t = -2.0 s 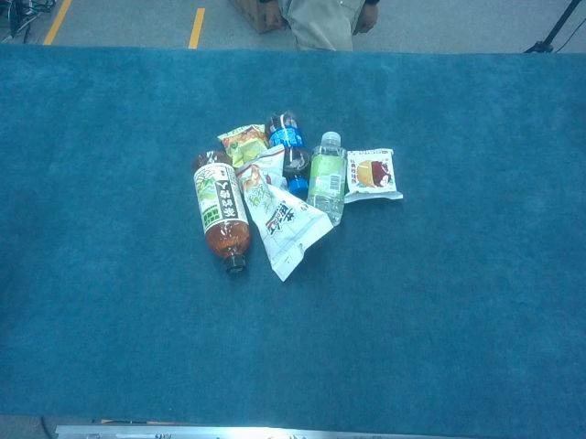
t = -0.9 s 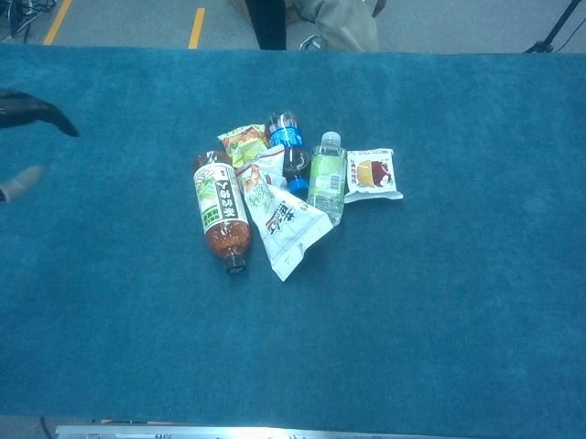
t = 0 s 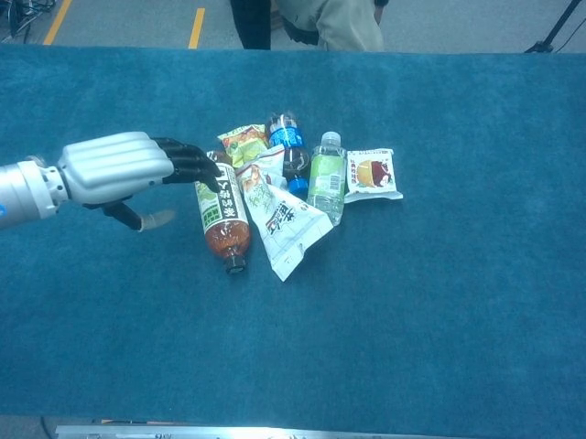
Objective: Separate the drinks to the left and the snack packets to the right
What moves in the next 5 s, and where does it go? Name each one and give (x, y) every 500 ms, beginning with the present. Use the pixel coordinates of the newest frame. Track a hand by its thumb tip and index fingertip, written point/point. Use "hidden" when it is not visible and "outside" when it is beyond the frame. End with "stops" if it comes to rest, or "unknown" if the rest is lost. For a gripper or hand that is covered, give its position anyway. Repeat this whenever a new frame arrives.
brown tea bottle: (222, 209) (222, 209) (222, 209) (205, 212) (196, 214) (196, 213) (181, 211) (158, 208) (151, 209) (145, 209) (143, 209)
left robot hand: (173, 214)/(218, 190) (192, 214)/(234, 193) (196, 219)/(237, 198) (157, 218)/(199, 196) (159, 214)/(203, 191) (175, 220)/(217, 198) (148, 220)/(189, 198) (115, 214)/(157, 189) (133, 209)/(174, 184) (122, 217)/(163, 193) (98, 183)/(139, 151)

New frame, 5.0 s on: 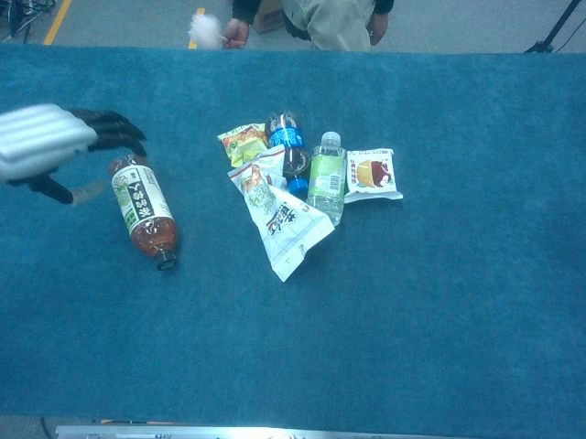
large white snack bag: (279, 209) (279, 209) (279, 209) (279, 209) (279, 209) (277, 208) (281, 192) (314, 153) (428, 120) (453, 169) (453, 169)
left robot hand: (103, 186)/(145, 154) (20, 153)/(58, 106) (0, 142)/(9, 91) outside outside outside outside outside (0, 156)/(15, 108) (0, 159)/(26, 111) (0, 160)/(18, 111)
right robot hand: outside (440, 198)/(378, 142) (382, 218)/(311, 171) (349, 238)/(265, 193) (328, 239)/(245, 199) (310, 230)/(248, 205) (309, 213)/(261, 186) (344, 181)/(295, 139) (450, 149)/(410, 92) (468, 171)/(409, 108) (408, 189)/(334, 133)

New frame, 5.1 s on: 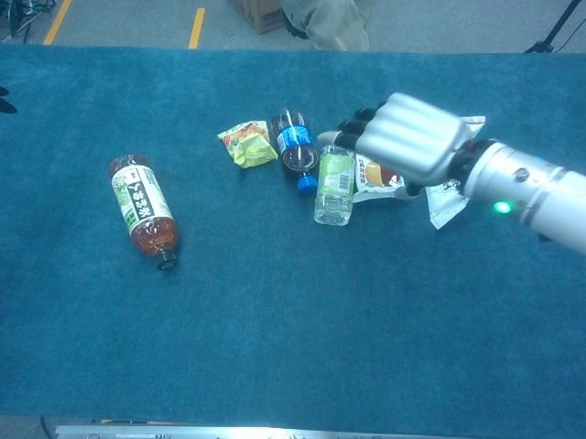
yellow snack packet: (248, 144) (248, 144) (248, 144) (247, 144) (233, 140) (218, 133) stops
Pepsi bottle with blue cap: (297, 150) (297, 150) (296, 150) (291, 151) (268, 149) (247, 147) stops
clear bottle with green label: (335, 180) (335, 180) (335, 180) (327, 186) (289, 199) (253, 211) stops
left robot hand: (0, 160)/(16, 112) (0, 160)/(6, 112) (0, 160)/(4, 111) (0, 160)/(2, 110) outside outside outside (52, 117)/(94, 73) (130, 113)/(170, 75) (167, 123)/(203, 87) (185, 143)/(219, 109)
right robot hand: (396, 193)/(319, 138) (363, 205)/(293, 178) (351, 212)/(292, 194) (338, 218)/(284, 200) (304, 230)/(247, 211) (278, 236)/(213, 211) (324, 203)/(250, 158) (428, 159)/(360, 94) (497, 153)/(435, 77) (516, 154)/(456, 76) (523, 158)/(465, 79)

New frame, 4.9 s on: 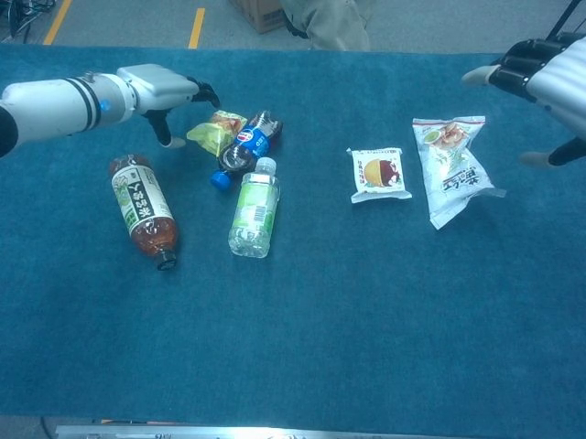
yellow snack packet: (218, 133) (216, 137) (212, 140) (221, 135) (261, 145) (320, 175) (309, 205) (309, 205) (309, 205) (310, 206) (324, 211)
left robot hand: (183, 143)/(219, 106) (196, 148)/(223, 124) (198, 142)/(215, 123) (207, 132)/(222, 113) (247, 142)/(265, 119) (305, 167)/(327, 134) (268, 140)/(299, 66) (129, 111)/(157, 28) (69, 118)/(94, 28) (44, 123)/(69, 32) (44, 125)/(69, 34)
right robot hand: (522, 158)/(463, 80) (532, 154)/(478, 72) (530, 148)/(480, 63) (524, 141)/(475, 53) (532, 135)/(487, 41) (552, 133)/(510, 34) (526, 150)/(477, 57) (436, 209)/(363, 147) (371, 223)/(305, 173) (348, 228)/(290, 186) (349, 227)/(298, 192)

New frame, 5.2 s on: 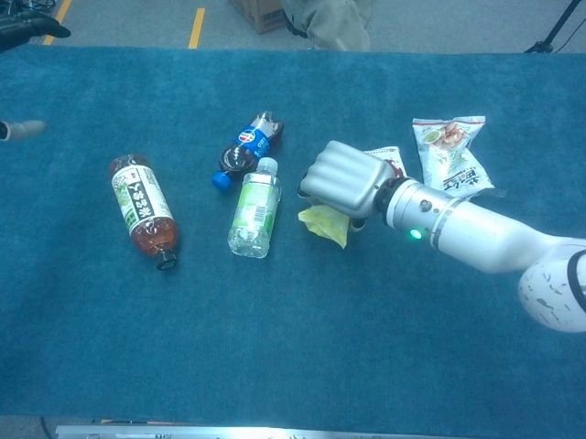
yellow snack packet: (331, 213) (374, 188) (411, 193) (406, 218) stops
clear bottle with green label: (255, 209) (255, 209) (255, 209) (255, 209) (255, 209) (251, 210) (238, 210) stops
left robot hand: (45, 125)/(70, 35) (54, 130)/(82, 38) (61, 130)/(89, 40) (53, 128)/(79, 37) (39, 129)/(64, 36) (37, 130)/(62, 37) (33, 124)/(58, 30) (50, 115)/(77, 21) (127, 126)/(166, 45) (197, 139)/(239, 74) (247, 143)/(275, 94)
right robot hand: (350, 227)/(301, 195) (394, 205)/(343, 167) (435, 198)/(373, 150) (407, 211)/(332, 155) (355, 230)/(281, 177) (333, 246)/(263, 196) (314, 242)/(240, 189) (336, 215)/(255, 152) (463, 174)/(389, 90) (543, 159)/(477, 58) (552, 161)/(492, 59)

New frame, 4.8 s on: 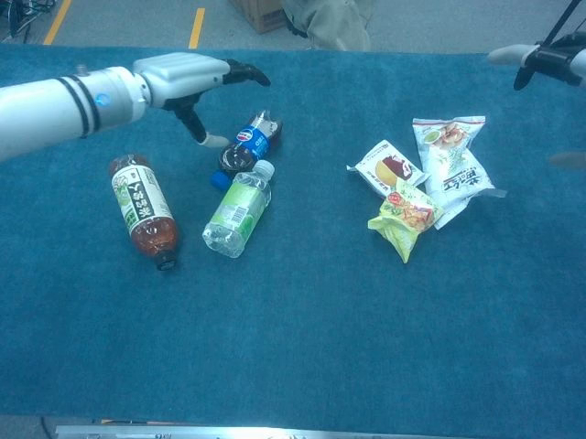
brown tea bottle: (143, 209) (143, 209) (143, 209) (143, 209) (143, 209) (143, 209) (123, 218) (81, 236) (75, 239) stops
Pepsi bottle with blue cap: (248, 147) (249, 146) (250, 145) (235, 158) (225, 157) (223, 155) (196, 180) stops
left robot hand: (227, 142)/(269, 84) (261, 144)/(279, 102) (275, 144)/(284, 112) (256, 154)/(265, 123) (260, 152)/(267, 122) (260, 156)/(266, 128) (239, 176)/(248, 145) (216, 149)/(225, 114) (140, 132)/(165, 80) (59, 144)/(94, 80) (26, 170)/(60, 101)
right robot hand: (550, 160)/(489, 57) (553, 161)/(494, 59) (555, 159)/(498, 55) (551, 157)/(495, 51) (555, 157)/(500, 50) (559, 156)/(505, 48) (551, 159)/(495, 48) (554, 155)/(500, 44) (561, 154)/(508, 41) (569, 160)/(517, 45) (572, 165)/(521, 49)

